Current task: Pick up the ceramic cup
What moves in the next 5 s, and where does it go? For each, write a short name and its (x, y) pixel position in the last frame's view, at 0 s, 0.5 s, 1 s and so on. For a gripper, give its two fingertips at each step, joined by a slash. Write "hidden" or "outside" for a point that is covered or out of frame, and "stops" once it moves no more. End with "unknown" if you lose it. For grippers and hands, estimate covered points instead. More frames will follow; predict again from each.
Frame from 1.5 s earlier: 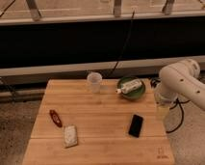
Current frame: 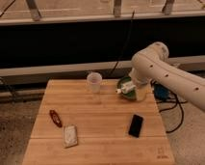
robot's right gripper: (139, 99)/(130, 78) (132, 96)/(123, 75) (128, 94)/(118, 74) (123, 91)/(112, 72) (120, 89)/(108, 71) (114, 88)/(102, 71) (112, 89)/(100, 72) (110, 90)/(98, 73) (109, 91)/(97, 75) (108, 91)/(96, 76) (108, 92)/(96, 78)

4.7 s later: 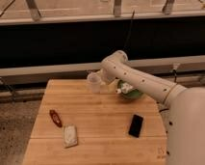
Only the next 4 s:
robot's right gripper: (109, 92)/(96, 77) (108, 93)/(96, 79) (108, 94)/(96, 80) (108, 94)/(95, 80) (107, 94)/(95, 82) (103, 92)/(98, 86) (101, 88)/(100, 87) (101, 86)/(100, 85) (101, 85)/(100, 84)

